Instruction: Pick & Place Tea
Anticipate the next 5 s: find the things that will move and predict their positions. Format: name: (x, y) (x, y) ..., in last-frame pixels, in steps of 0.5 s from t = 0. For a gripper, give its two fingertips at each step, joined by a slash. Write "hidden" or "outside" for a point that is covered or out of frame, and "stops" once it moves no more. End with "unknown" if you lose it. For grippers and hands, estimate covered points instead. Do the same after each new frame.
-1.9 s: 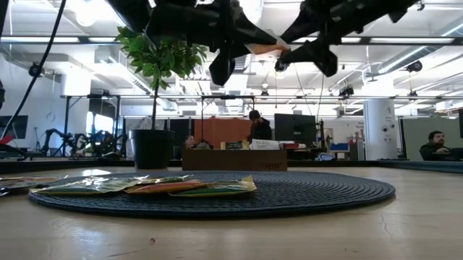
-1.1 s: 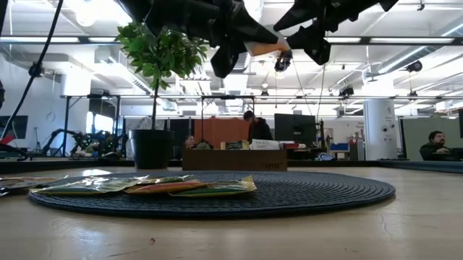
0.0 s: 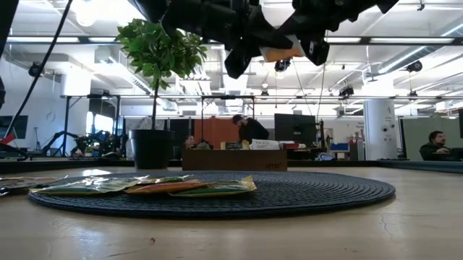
white and orange tea packet: (280, 46) (279, 57) (266, 98) (266, 116) (266, 133) (265, 143) (264, 141) (263, 139) (262, 140) (262, 149) (268, 151)
robot's left gripper: (290, 48)/(290, 48) (280, 68)/(285, 59) (246, 85)/(253, 74) (206, 64)/(212, 49) (182, 50)/(186, 32) (179, 51)/(183, 32) (179, 52)/(183, 33) (179, 52)/(183, 33) (179, 52)/(183, 34) (176, 58)/(181, 40) (175, 60)/(180, 42)
robot's right gripper: (277, 35)/(277, 36) (277, 46)/(277, 46) (266, 91)/(266, 91) (262, 123)/(262, 123) (261, 142)/(261, 142) (257, 137)/(257, 137) (264, 145)/(264, 145) (263, 143)/(263, 143) (258, 139)/(258, 139) (259, 147)/(260, 147) (263, 142)/(267, 145)

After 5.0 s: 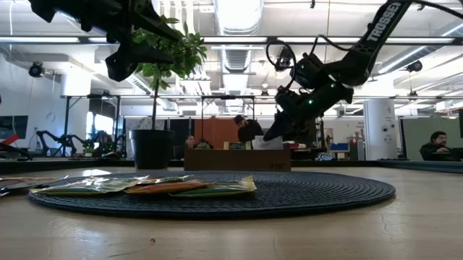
round dark blue placemat: (213, 192) (213, 192) (213, 192) (213, 192) (213, 192) (224, 192) (245, 193) stops
dark green tea packet: (215, 188) (215, 188) (215, 188) (215, 188) (215, 188) (220, 188) (233, 188) stops
red-orange tea packet: (168, 187) (168, 187) (168, 187) (168, 187) (168, 187) (174, 187) (187, 187) stops
light green tea packet: (88, 186) (88, 186) (88, 186) (88, 186) (88, 186) (98, 185) (115, 184) stops
yellow-green foil tea packet: (162, 180) (162, 180) (162, 180) (162, 180) (162, 180) (171, 179) (184, 179) stops
orange foil tea packet: (30, 181) (30, 181) (30, 181) (30, 181) (30, 181) (45, 180) (77, 173) (81, 176) (81, 176) (82, 177) (85, 177)
robot's left gripper: (175, 60)/(180, 42) (131, 100)/(138, 84) outside/(19, 140) outside outside/(18, 186) (42, 181)/(48, 179) (78, 166)/(78, 166) (103, 136)/(103, 136) (74, 156)/(78, 154) (67, 175)/(81, 165) (73, 178)/(87, 168)
robot's right gripper: (263, 142)/(267, 145) (274, 97)/(276, 102) (269, 110)/(269, 120) (234, 101)/(235, 113) (192, 93)/(194, 108) (137, 111)/(142, 129) (108, 125)/(115, 138) (114, 139)/(121, 150) (104, 132)/(114, 146) (88, 145)/(102, 158) (95, 174)/(109, 183)

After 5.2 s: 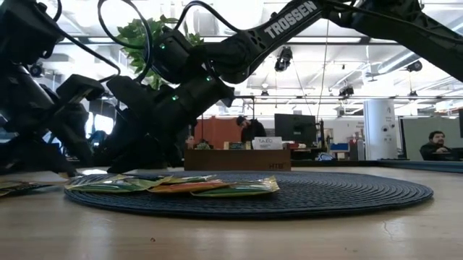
robot's left gripper: (74, 182)/(87, 171) (72, 183)/(74, 182) (72, 178)/(72, 178) (97, 101)/(97, 101) (75, 133)/(75, 133) (115, 85)/(121, 78) (107, 78)/(113, 71) (62, 121)/(72, 117) (89, 141)/(98, 135) (95, 152)/(104, 148) (156, 135)/(162, 127)
robot's right gripper: (95, 174)/(109, 184) (93, 168)/(107, 178) (92, 145)/(104, 156) (144, 82)/(152, 91) (158, 83)/(165, 96) (170, 61)/(175, 76) (229, 75)/(233, 86) (162, 90)/(169, 105) (193, 129)/(198, 139) (235, 157)/(241, 162) (276, 136)/(272, 150)

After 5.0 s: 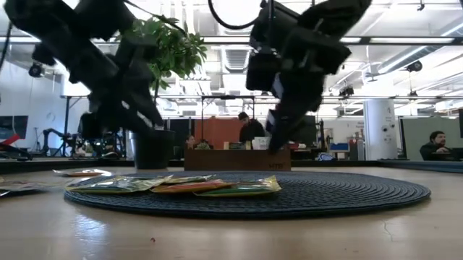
round dark blue placemat: (247, 193) (247, 193) (241, 192) (234, 186) (226, 188) (221, 188) (215, 187) stops
dark green tea packet: (240, 188) (240, 188) (234, 188) (231, 175) (236, 165) (243, 145) (250, 123) (251, 116) (244, 133) (238, 150) (240, 150)
red-orange tea packet: (193, 187) (193, 187) (186, 187) (185, 188) hidden hidden hidden (211, 185) stops
yellow-green foil tea packet: (187, 179) (187, 179) (182, 179) hidden hidden hidden hidden (174, 176) stops
robot's left gripper: (156, 135)/(162, 127) (172, 130)/(177, 115) (214, 150)/(222, 130) (228, 215)/(237, 202) (227, 215)/(235, 204) (225, 208)/(234, 196) (202, 185)/(212, 175) (226, 37)/(233, 24) (199, 15)/(205, 4) (179, 22)/(184, 12) (175, 41)/(180, 31)
robot's right gripper: (276, 136)/(272, 150) (314, 148)/(306, 168) (287, 165)/(289, 185) (250, 173)/(260, 194) (222, 151)/(233, 169) (243, 172)/(243, 172) (260, 94)/(260, 94) (246, 115)/(246, 115) (232, 134)/(232, 134) (238, 146)/(238, 146) (239, 141)/(244, 144)

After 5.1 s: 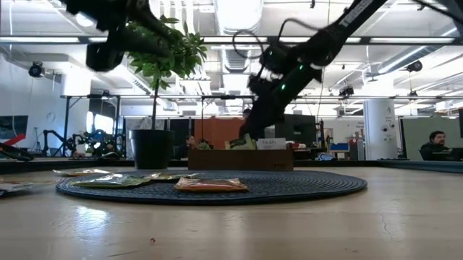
round dark blue placemat: (212, 186) (212, 186) (213, 186) (217, 183) (221, 181) (219, 182) (213, 181) (205, 181) stops
red-orange tea packet: (211, 185) (211, 185) (217, 181) (226, 178) (234, 176) (238, 176) (245, 171) (241, 158) (231, 138) (223, 136) (214, 135)
light green tea packet: (114, 181) (114, 181) (115, 181) (126, 179) (136, 178) (139, 179) stops
yellow-green foil tea packet: (174, 176) (174, 176) (174, 176) (178, 176) (183, 175) (183, 175) hidden (182, 175) stops
robot's left gripper: (172, 53)/(177, 43) (177, 103)/(180, 89) (195, 178)/(197, 166) (203, 197)/(207, 189) (221, 188)/(226, 181) (220, 190)/(226, 182) (229, 197)/(236, 189) (232, 190)/(239, 183) (229, 165)/(236, 155) (195, 70)/(201, 60) (188, 40)/(194, 30)
robot's right gripper: (242, 132)/(246, 136) (260, 104)/(257, 118) (265, 142)/(261, 156) (251, 153)/(249, 164) (241, 146)/(241, 159) (246, 160)/(248, 170) (234, 162)/(234, 179) (249, 167)/(248, 172) (236, 144)/(236, 144) (237, 112)/(237, 112) (210, 130)/(210, 130)

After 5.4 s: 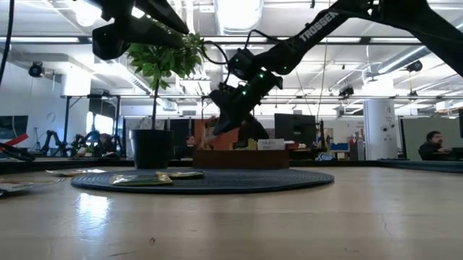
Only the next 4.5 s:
round dark blue placemat: (203, 181) (203, 181) (203, 181) (203, 181) (203, 181) (203, 181) (206, 181) (223, 181) (237, 181) (242, 180)
red-orange tea packet: (207, 134) (210, 141) (212, 149) (211, 157) stops
light green tea packet: (142, 180) (142, 180) (142, 180) (142, 180) (142, 180) (142, 180) (147, 180) (171, 181) (192, 181) (199, 181)
yellow-green foil tea packet: (181, 175) (181, 175) (181, 175) (181, 175) (181, 175) (181, 175) (184, 174) (203, 173) (216, 172) (221, 172)
robot's left gripper: (183, 44)/(189, 34) (179, 43)/(184, 34) (179, 44)/(184, 35) (179, 45)/(184, 36) (118, 113)/(127, 110) (148, 134)/(156, 128) (153, 174)/(162, 169) (168, 183)/(177, 177) (182, 182)/(191, 174) (189, 180)/(197, 173)
robot's right gripper: (213, 135)/(213, 135) (217, 141)/(217, 141) (214, 138)/(216, 139) (221, 138)/(225, 141) (232, 123)/(234, 125) (258, 138)/(259, 141) (235, 121)/(240, 135) (228, 149)/(238, 162) (224, 153)/(234, 168) (232, 164)/(243, 177)

